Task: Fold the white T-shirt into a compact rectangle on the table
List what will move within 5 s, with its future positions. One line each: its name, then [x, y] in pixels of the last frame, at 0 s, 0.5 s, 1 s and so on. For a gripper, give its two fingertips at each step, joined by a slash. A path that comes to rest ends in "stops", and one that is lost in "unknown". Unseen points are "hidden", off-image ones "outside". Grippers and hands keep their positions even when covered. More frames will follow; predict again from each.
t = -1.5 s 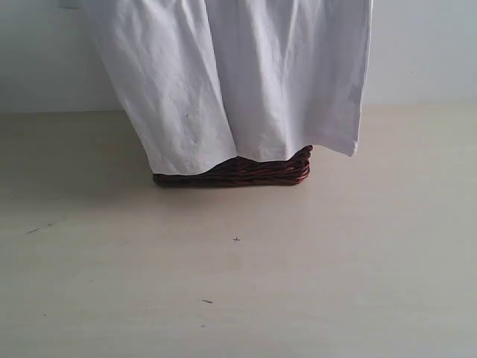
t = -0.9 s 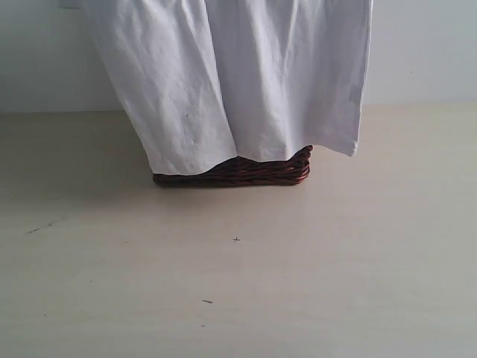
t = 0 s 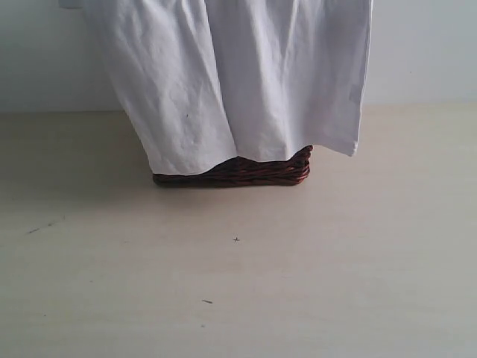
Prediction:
white T-shirt with red lettering: [237, 73] [237, 73] [237, 73] [237, 73] [237, 73] [234, 73] [235, 61] [119, 11] [78, 7] [78, 98] [158, 69]
robot's left gripper: outside outside outside [45, 31]/[80, 19] [94, 21]/[123, 11] outside outside stops
robot's right gripper: outside outside outside [414, 1]/[455, 9] [386, 8]/[423, 18] [382, 10]/[419, 20] [382, 10]/[419, 20] [381, 11]/[418, 21] [380, 13]/[416, 23] [377, 22]/[413, 30] [377, 24]/[413, 31]

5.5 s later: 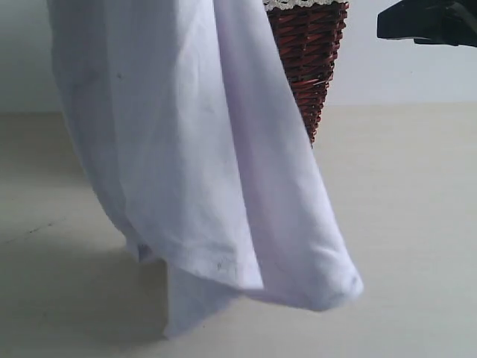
white T-shirt with red lettering: [190, 153] [238, 257] [242, 256] [245, 255] [246, 255] [246, 259] [227, 256] [135, 223] [116, 222] [125, 236] [125, 236]
robot's left gripper: outside [202, 124]/[204, 123] [40, 89]/[45, 68] [159, 209]/[176, 212] [161, 208]/[181, 217] [178, 192]/[195, 195] [172, 193]/[173, 193] outside outside [117, 108]/[137, 106] [173, 225]/[196, 275]
robot's right gripper: [377, 24]/[413, 32] [375, 28]/[411, 35] [373, 33]/[408, 40] [371, 37]/[406, 43] [371, 37]/[406, 44] [373, 33]/[409, 40] [373, 33]/[408, 41] [370, 39]/[405, 46] [365, 48]/[398, 57] [363, 52]/[396, 60] [363, 51]/[396, 60]

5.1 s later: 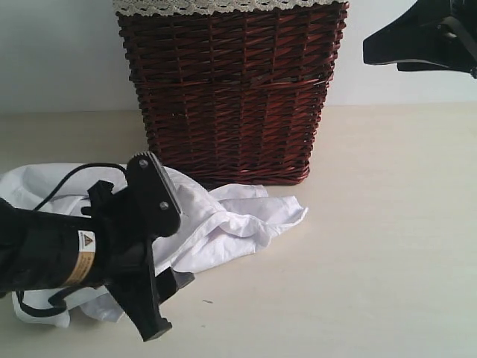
white T-shirt with red lettering: [125, 236] [127, 235] [128, 235] [132, 235] [132, 238] [121, 243] [120, 245] [121, 246] [134, 243] [177, 189] [216, 112]
robot's left gripper: [171, 233]/[193, 284] [173, 240]/[183, 258] [178, 203]/[196, 228] [157, 202]/[174, 226] [121, 63]/[124, 66] [100, 79]/[103, 82] [105, 86]/[107, 89] [106, 88]/[108, 92] [87, 94]/[89, 97] outside outside
robot's right gripper: [363, 51]/[396, 60] [362, 49]/[395, 59] [362, 49]/[395, 59] [362, 49]/[395, 59] [307, 130]/[329, 103] [231, 275]/[240, 200] [125, 257]/[169, 193] [120, 248]/[166, 207] [172, 260]/[175, 256] [311, 15]/[315, 9] outside

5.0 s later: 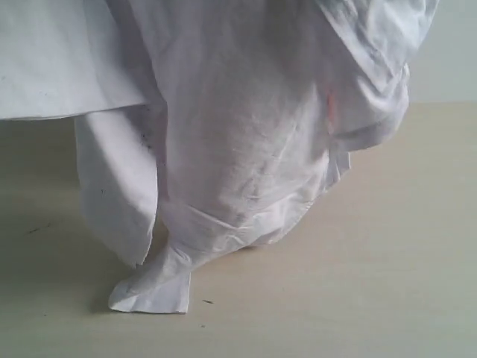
white T-shirt with red lettering: [216, 112] [246, 116] [391, 175] [395, 175] [398, 175] [399, 175] [338, 158] [276, 141] [224, 114] [222, 142] [233, 246]
robot's left gripper: outside outside [148, 82]/[162, 104] [310, 188]/[342, 240] [382, 202]/[441, 241] [345, 228]/[395, 259] [230, 139]/[231, 140] [21, 10]/[22, 11] outside outside outside
robot's right gripper: outside outside outside outside outside outside outside outside outside outside [431, 125]/[432, 119]

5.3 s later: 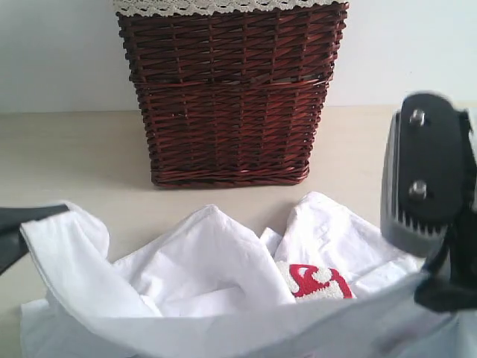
white T-shirt with red lettering: [238, 302] [235, 316] [235, 317] [235, 317] [235, 317] [234, 316] [231, 311] [229, 309] [227, 307] stops
robot's left gripper: [67, 217]/[68, 219] outside outside [62, 319]/outside [111, 316]/[121, 332] [102, 302]/[102, 302] [83, 268]/[83, 268] [73, 265]/[74, 265] [84, 190]/[84, 190] [113, 252]/[113, 252] [94, 220]/[94, 220]
robot's right gripper: [426, 304]/[426, 297] outside outside [338, 238]/[345, 227] [337, 225]/[338, 224] [335, 230]/[335, 230] [352, 238]/[352, 238] [383, 231]/[383, 231] [370, 174]/[370, 174] [364, 184]/[365, 184] [363, 184]/[363, 184]

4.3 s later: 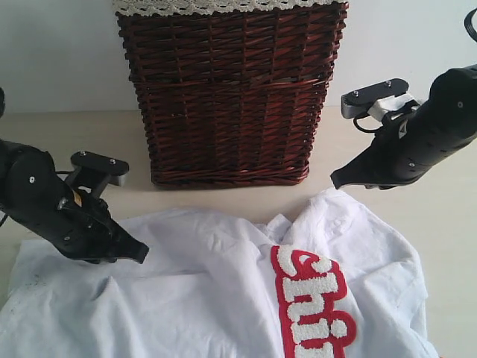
white T-shirt with red lettering: [227, 307] [225, 306] [223, 305] [224, 297] [227, 289] [227, 287] [226, 287] [225, 287] [224, 287] [224, 287] [229, 282]
robot's left gripper: [120, 255]/[121, 255] [92, 232]/[93, 232] [89, 186]/[89, 186] [91, 171]/[91, 171] [93, 152]/[94, 152] [68, 243]/[69, 243] outside [35, 355]/[35, 355] [96, 218]/[96, 218] [54, 190]/[54, 190] [65, 162]/[65, 162]
robot's right gripper: [365, 183]/[365, 183] [363, 183]/[363, 183] [341, 221]/[342, 221] [354, 220]/[355, 220] [383, 179]/[384, 179] [399, 122]/[400, 122] [388, 111]/[388, 111] [384, 114]/[384, 114] [369, 182]/[369, 182] [349, 190]/[364, 187] [356, 199]/[371, 196]

